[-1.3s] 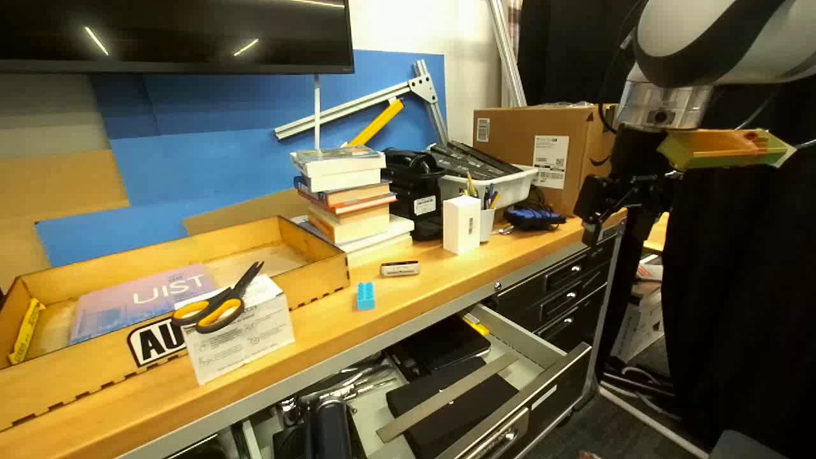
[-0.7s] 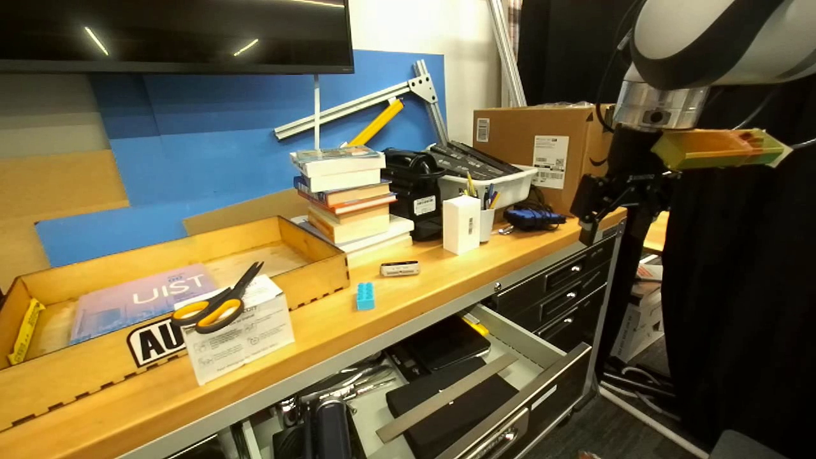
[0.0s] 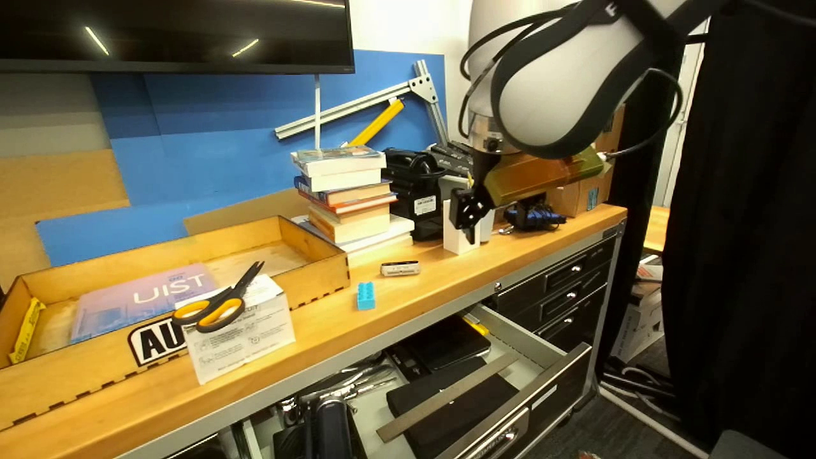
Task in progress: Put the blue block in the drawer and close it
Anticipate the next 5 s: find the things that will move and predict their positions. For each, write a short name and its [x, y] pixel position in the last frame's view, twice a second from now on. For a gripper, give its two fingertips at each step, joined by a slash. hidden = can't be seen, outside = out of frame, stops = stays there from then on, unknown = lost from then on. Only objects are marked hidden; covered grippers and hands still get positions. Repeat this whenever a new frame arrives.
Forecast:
blue block: [366, 296] [366, 296] [366, 296] [366, 296] [370, 295] [425, 333] [480, 371] [500, 388] [498, 389] [498, 389] [487, 379]
gripper: [518, 225]/[472, 241] [456, 265]/[410, 281] [408, 284]/[360, 298] [388, 289]/[342, 300] [379, 290]/[361, 294] [423, 291]/[407, 297] [501, 355]/[484, 364] [510, 381]/[482, 397] [572, 358]/[526, 384] [605, 386]/[563, 412] [552, 413]/[535, 425]

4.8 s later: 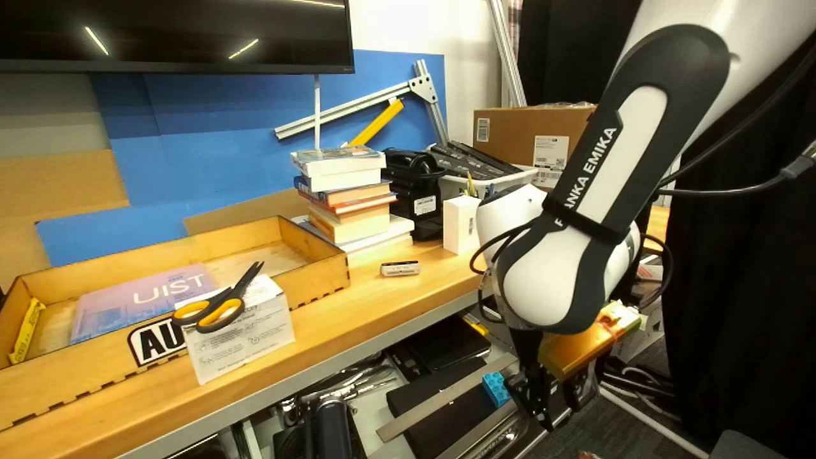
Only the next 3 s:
blue block: [498, 389] [470, 365] hidden hidden hidden hidden hidden
black-fronted tool drawer: [431, 403] [397, 393] [386, 387] [376, 381] [367, 376] stops
gripper: [574, 407]/[548, 427] [510, 401]/[507, 403] [467, 361]/[466, 362] [441, 349]/[441, 349] [456, 339]/[442, 341] [500, 329]/[459, 344] [506, 330]/[458, 364]

